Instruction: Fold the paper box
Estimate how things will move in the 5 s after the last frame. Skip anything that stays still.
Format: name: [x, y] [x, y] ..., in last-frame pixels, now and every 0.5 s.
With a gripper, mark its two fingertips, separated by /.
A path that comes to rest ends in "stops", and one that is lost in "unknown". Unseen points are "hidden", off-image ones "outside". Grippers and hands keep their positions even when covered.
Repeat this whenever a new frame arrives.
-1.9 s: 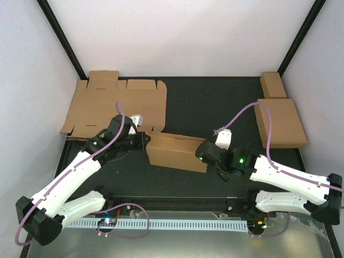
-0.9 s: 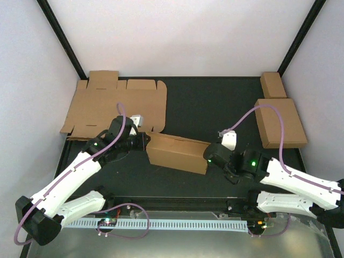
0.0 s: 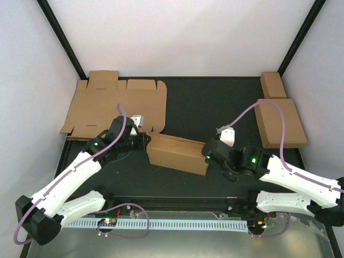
robot's left gripper: [149, 139]/[150, 139] [148, 138]/[149, 138] [148, 138]/[149, 138] [148, 138]/[149, 138] [148, 138]/[149, 138] [148, 138]/[149, 138] [148, 139]/[148, 139] [149, 139]/[149, 139] [147, 140]/[152, 140] [139, 141]/[155, 144] [135, 137]/[154, 141]

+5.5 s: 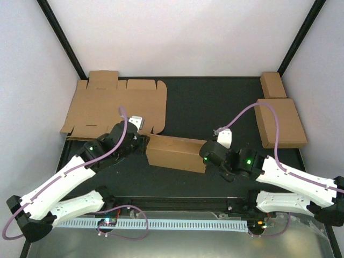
robot's left gripper: [140, 137]/[149, 139] [141, 138]/[146, 139] [145, 139]/[145, 139] [145, 139]/[146, 139] [146, 139]/[146, 139] [146, 140]/[147, 140] [146, 140]/[147, 140] [147, 139]/[147, 139] [148, 139]/[148, 139] [151, 140]/[151, 140] [150, 141]/[151, 141]

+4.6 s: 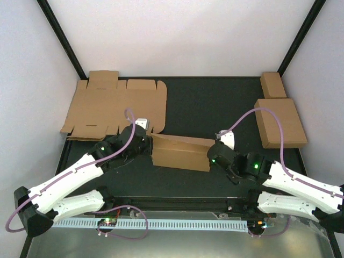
robot's left gripper: [151, 140]/[151, 140] [150, 141]/[150, 141] [147, 142]/[149, 142] [136, 145]/[154, 147] [134, 147]/[150, 149] [138, 147]/[151, 149] [142, 146]/[154, 147] [146, 146]/[151, 147] [148, 145]/[148, 145] stops

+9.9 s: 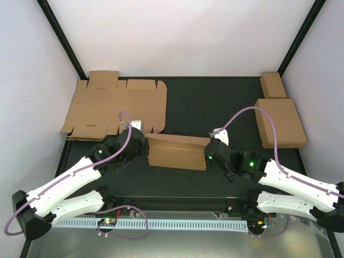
robot's left gripper: [146, 143]/[146, 143] [136, 148]/[150, 148] [127, 146]/[146, 147] [124, 140]/[144, 141] [123, 137]/[144, 138] [132, 133]/[147, 134] [152, 133]/[152, 133] [156, 140]/[156, 140] [157, 142]/[157, 142] [157, 143]/[157, 143] [158, 146]/[158, 146]
robot's right gripper: [210, 148]/[210, 148] [211, 148]/[211, 148] [211, 149]/[212, 148] [208, 153]/[219, 150] [205, 156]/[225, 149] [207, 140]/[225, 134] [202, 132]/[202, 132] [198, 141]/[198, 141] [198, 142]/[198, 142] stops

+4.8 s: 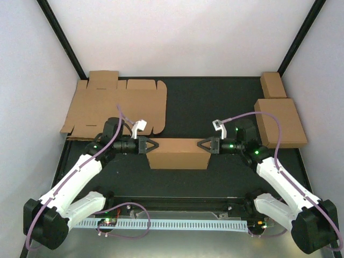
robot's left gripper: [158, 145]/[158, 145] [158, 145]/[158, 145] [155, 137]/[155, 137] [157, 143]/[157, 143] [157, 143]/[157, 143] [157, 144]/[157, 144] stops

